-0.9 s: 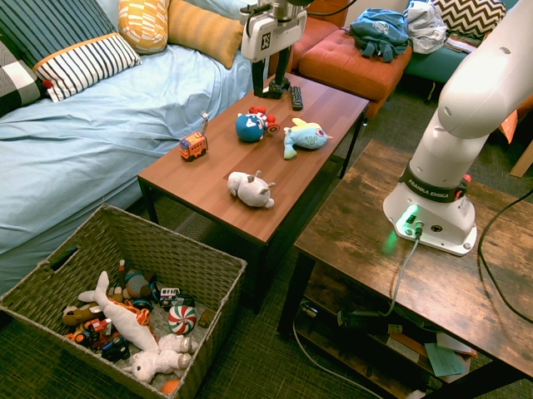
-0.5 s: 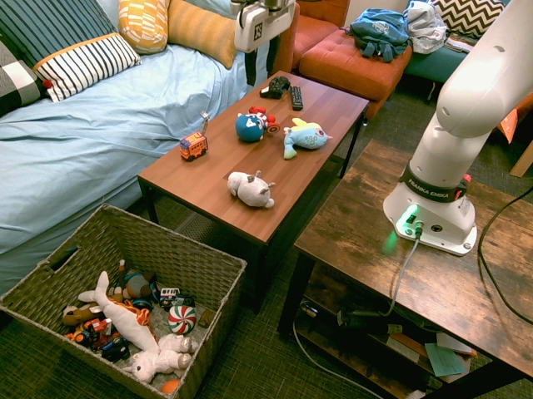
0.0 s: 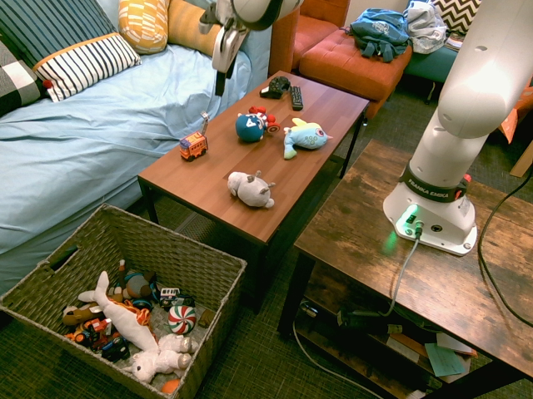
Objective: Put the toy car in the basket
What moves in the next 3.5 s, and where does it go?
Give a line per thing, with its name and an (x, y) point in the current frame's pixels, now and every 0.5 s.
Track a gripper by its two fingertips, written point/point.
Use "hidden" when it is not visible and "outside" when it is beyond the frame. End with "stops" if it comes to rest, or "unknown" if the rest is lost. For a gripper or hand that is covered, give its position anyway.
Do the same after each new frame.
orange toy fire truck: (195, 144) (195, 144) (195, 144) (195, 144) (194, 144) (194, 145) (164, 154) (132, 164)
robot gripper: (219, 95)/(228, 78) (192, 136)/(195, 116) (187, 150)/(185, 131) (194, 156)/(191, 137) (195, 154)/(192, 139) (195, 152)/(192, 141) (166, 162)/(162, 149) (136, 173)/(129, 158)

